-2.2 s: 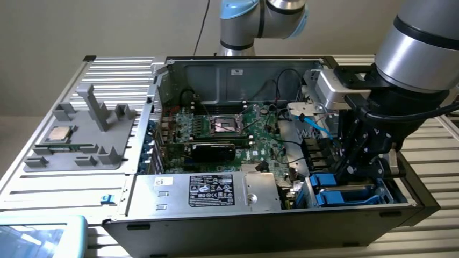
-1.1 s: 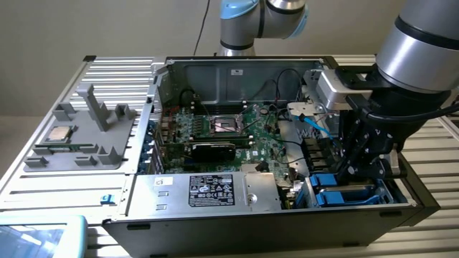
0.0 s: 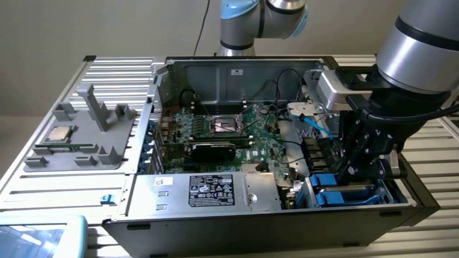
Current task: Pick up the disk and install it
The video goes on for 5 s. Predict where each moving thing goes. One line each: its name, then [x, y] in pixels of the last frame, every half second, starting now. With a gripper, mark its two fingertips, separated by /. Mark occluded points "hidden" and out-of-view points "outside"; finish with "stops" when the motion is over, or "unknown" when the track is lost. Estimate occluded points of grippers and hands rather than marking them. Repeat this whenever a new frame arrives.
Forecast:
gripper: [344, 171]/[346, 174] [344, 171]/[346, 175] [344, 172]/[346, 175] [344, 171]/[346, 175] [344, 166]/[349, 177] [348, 159]/[354, 171] [354, 153]/[360, 165] [357, 149]/[364, 160] stops

